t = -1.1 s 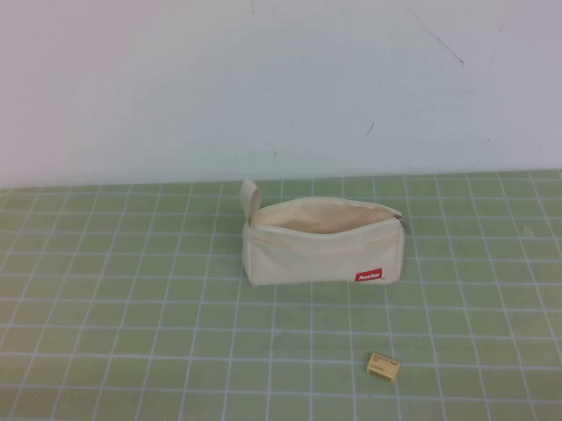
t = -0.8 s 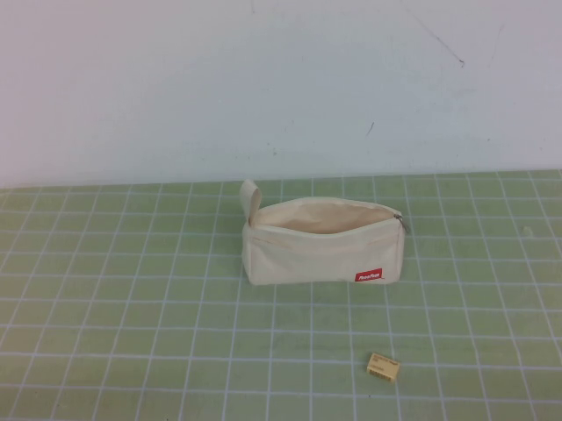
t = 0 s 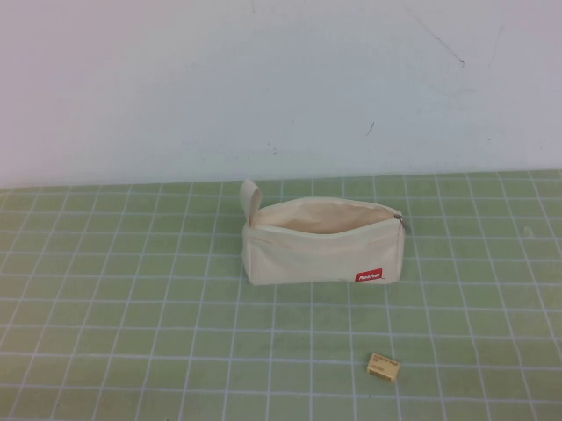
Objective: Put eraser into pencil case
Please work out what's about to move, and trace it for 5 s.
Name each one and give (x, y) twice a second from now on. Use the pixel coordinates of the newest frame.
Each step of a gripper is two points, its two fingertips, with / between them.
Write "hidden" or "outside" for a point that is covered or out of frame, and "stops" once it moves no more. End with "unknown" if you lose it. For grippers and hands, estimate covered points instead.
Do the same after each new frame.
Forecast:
small yellow eraser: (383, 367) (383, 367) (383, 367) (383, 367) (383, 367) (383, 367) (375, 365) (359, 318) (329, 207) hidden hidden
robot's right gripper: outside outside outside outside (429, 373)/(436, 353) (380, 366)/(388, 333) (376, 379)/(381, 353) (336, 308)/(339, 295) (313, 177)/(319, 163) (323, 201)/(340, 173) (361, 55)/(362, 54)

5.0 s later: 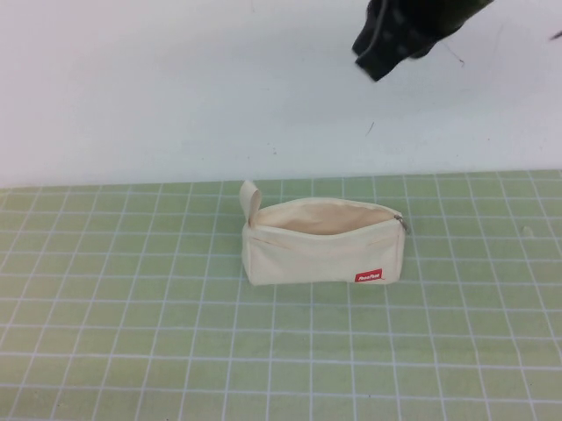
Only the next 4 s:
robot's right gripper: (361, 55)/(362, 54) (533, 174)/(533, 173) (507, 374)/(507, 374) outside outside outside outside outside outside

